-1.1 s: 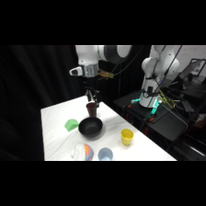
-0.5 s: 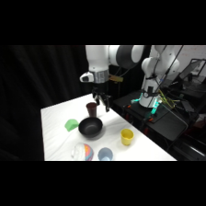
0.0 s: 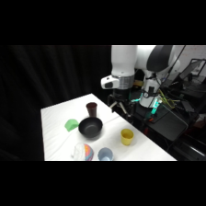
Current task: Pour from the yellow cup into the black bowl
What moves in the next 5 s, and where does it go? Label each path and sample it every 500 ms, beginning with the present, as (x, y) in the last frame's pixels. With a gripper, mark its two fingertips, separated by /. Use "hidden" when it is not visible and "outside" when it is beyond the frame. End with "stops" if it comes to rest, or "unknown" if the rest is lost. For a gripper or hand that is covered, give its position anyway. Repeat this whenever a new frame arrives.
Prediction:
yellow cup: (127, 137) (127, 137) (127, 137) (127, 137) (127, 137) (127, 137) (125, 136) (121, 134) (116, 126) (110, 117) (106, 112)
gripper: (113, 112)/(127, 118) (128, 118)/(144, 124) (136, 123)/(153, 127) (136, 129)/(152, 131) (127, 135)/(142, 136) (123, 135)/(138, 137) (126, 137)/(131, 137) (127, 136)/(127, 136) (120, 126)/(121, 127) (115, 114)/(116, 114) (111, 108)/(112, 108)

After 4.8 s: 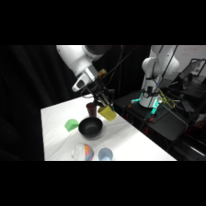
yellow cup: (107, 113) (103, 110) (97, 109) (86, 111) (83, 112) (91, 118) (102, 123) (108, 125) (114, 122) (119, 129) (117, 137)
gripper: (112, 110)/(113, 109) (109, 105)/(109, 105) (101, 103)/(101, 102) (90, 108)/(91, 107) (86, 108)/(87, 108) (95, 118)/(95, 118) (109, 126)/(110, 126) (111, 127)/(112, 127) (118, 124)/(119, 125) (125, 132)/(126, 132) (122, 141)/(122, 141)

